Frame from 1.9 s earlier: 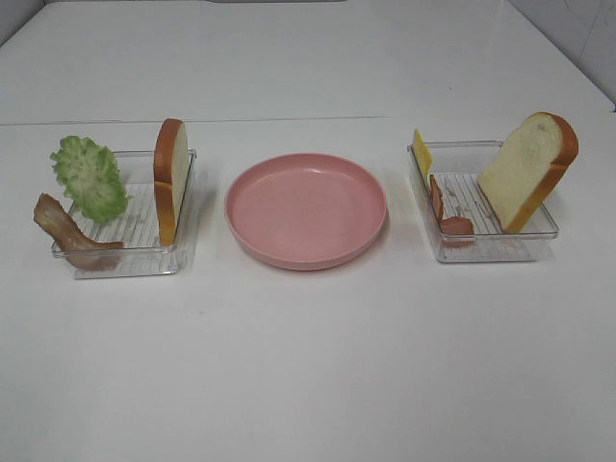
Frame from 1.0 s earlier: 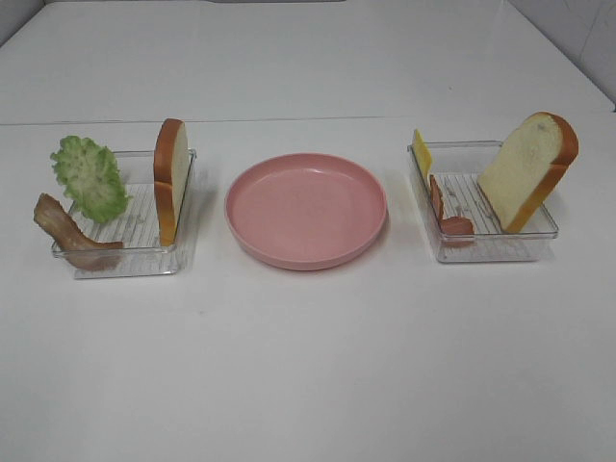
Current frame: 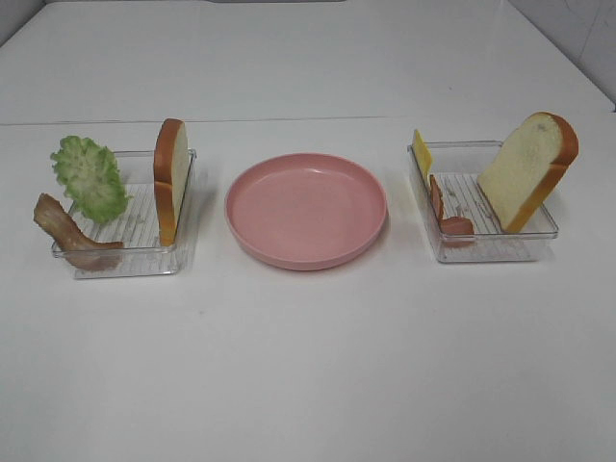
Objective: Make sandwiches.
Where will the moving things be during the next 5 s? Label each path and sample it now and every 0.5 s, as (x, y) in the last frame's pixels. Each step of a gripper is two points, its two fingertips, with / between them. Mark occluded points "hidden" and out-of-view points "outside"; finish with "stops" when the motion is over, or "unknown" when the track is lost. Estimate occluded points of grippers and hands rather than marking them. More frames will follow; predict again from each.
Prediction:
white bread slice: (171, 181) (171, 181) (171, 181) (171, 181) (171, 181) (171, 181) (171, 181) (167, 184) (163, 176) (155, 112) (218, 98)
left gripper: outside outside outside outside (62, 95)/(138, 92) (111, 133)/(182, 136) (132, 150)/(198, 154) (141, 156)/(183, 162) (143, 148)/(171, 156) (127, 79)/(158, 87) (182, 75)/(213, 74)

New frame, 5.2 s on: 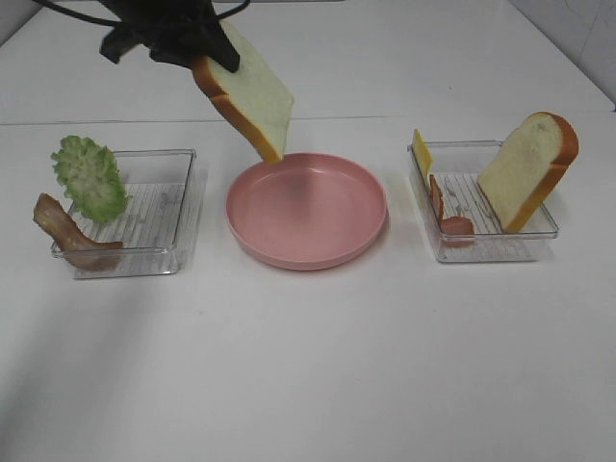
white bread slice: (244, 92) (304, 154) (315, 172) (318, 179) (324, 187) (318, 195) (310, 199) (305, 209) stops
left gripper: (204, 73)/(236, 69) (266, 140)/(293, 132) (278, 160)/(304, 151) (282, 166)/(308, 157) (289, 172)/(316, 164) (277, 184)/(325, 161) (260, 185)/(314, 159) (217, 144)/(276, 132) (132, 85)/(202, 91) (47, 87)/(120, 90) (37, 133)/(105, 132)

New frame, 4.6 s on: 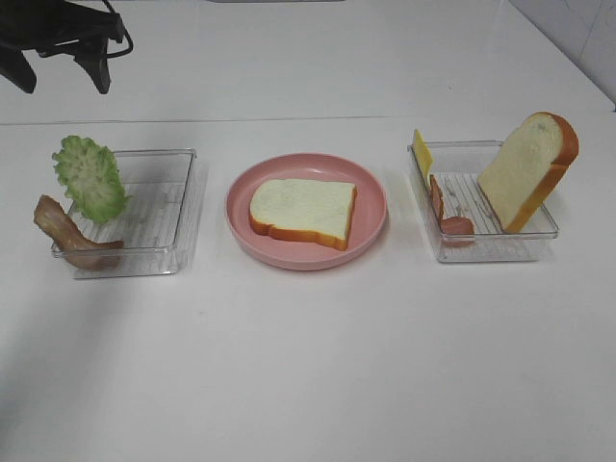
green lettuce leaf: (90, 179) (90, 179) (92, 180) (93, 181) (93, 147) (135, 101) (240, 79) (308, 106) (313, 154) (312, 190) (303, 199)
left gripper: (31, 92)/(104, 93) (38, 144)/(105, 141) (55, 160)/(95, 160) (72, 173)/(85, 177) (79, 139)/(90, 144) (123, 95)/(133, 97) (230, 76)/(240, 74) (298, 104)/(308, 100) (300, 151)/(310, 148) (288, 184)/(315, 181) (246, 170)/(305, 168)

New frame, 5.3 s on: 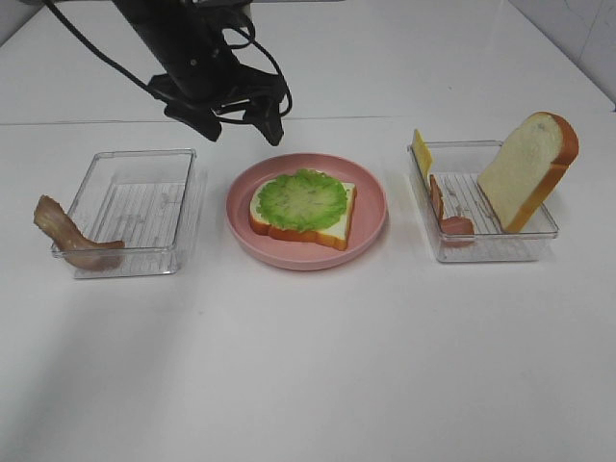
brown bacon strip: (74, 238) (74, 238) (74, 238) (74, 238) (74, 238) (74, 238) (74, 238) (74, 238) (74, 238) (79, 214) (85, 186)
left gripper: (214, 141)/(276, 144) (121, 104)/(189, 109) (28, 68)/(102, 73) (12, 108)/(88, 113) (8, 160)/(84, 165) (5, 209)/(81, 214) (19, 219)/(90, 224) (29, 216)/(92, 220) (29, 225)/(88, 229) (45, 200)/(89, 203) (64, 169)/(90, 173)

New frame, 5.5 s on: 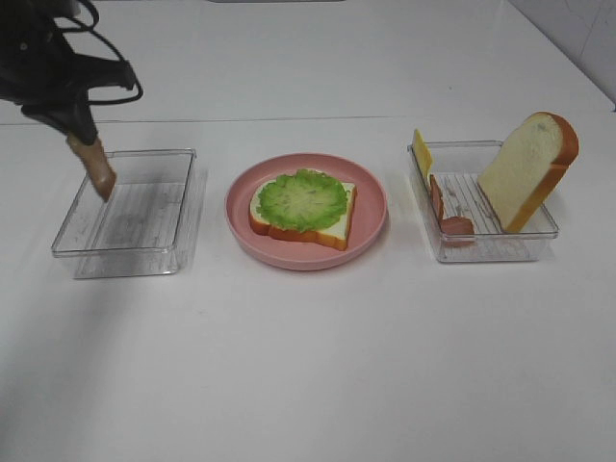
brown bacon strip: (90, 161) (214, 123) (310, 120) (332, 153) (333, 164) (313, 178) (296, 188) (287, 195) (285, 203) stops
left gripper: (81, 141)/(91, 144) (202, 107)/(212, 105) (296, 107)/(306, 100) (322, 138)/(332, 131) (323, 150)/(332, 143) (294, 167)/(304, 161) (270, 174)/(294, 159) (236, 144)/(290, 114) (171, 65)/(241, 50) outside outside

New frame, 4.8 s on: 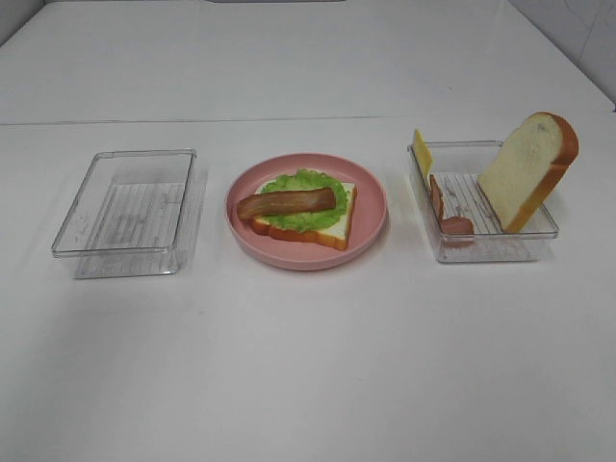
right gripper: outside outside outside outside outside outside outside (523, 133)/(595, 147) (481, 125)/(548, 139) (420, 154)/(485, 159) (402, 185)/(461, 189)

